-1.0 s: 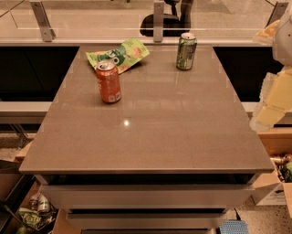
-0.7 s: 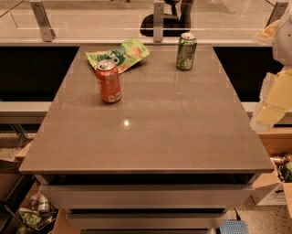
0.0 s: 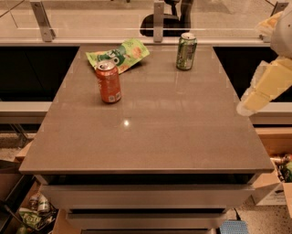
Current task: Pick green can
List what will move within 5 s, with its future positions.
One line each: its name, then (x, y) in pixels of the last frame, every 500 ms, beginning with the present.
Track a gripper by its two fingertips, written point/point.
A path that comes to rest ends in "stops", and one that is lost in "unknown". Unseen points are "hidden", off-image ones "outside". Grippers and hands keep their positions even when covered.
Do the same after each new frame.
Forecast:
robot gripper: (241, 110)/(258, 27) (232, 98)/(260, 29) (222, 86)/(263, 31) (215, 78)/(265, 32) (215, 78)/(267, 33) (212, 72)/(269, 33) (209, 64)/(266, 31) (206, 57)/(261, 31) (201, 53)/(251, 34) (193, 52)/(238, 34) (188, 50)/(229, 33)

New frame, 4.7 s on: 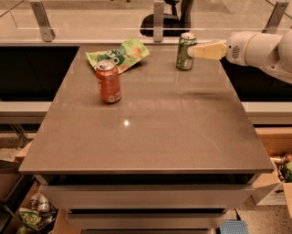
green can: (186, 52) (186, 52) (186, 52) (186, 52) (186, 52) (186, 52) (185, 51) (183, 50) (182, 50) (185, 50) (188, 46)
robot gripper: (190, 52)/(234, 34) (186, 49)/(226, 32) (182, 49)/(219, 30) (178, 51)/(213, 30) (176, 56)/(209, 33) (176, 54)/(205, 34) (176, 51)/(199, 36) (176, 49)/(192, 37) (176, 48)/(190, 38) (179, 47)/(192, 37) (182, 43)/(196, 33)

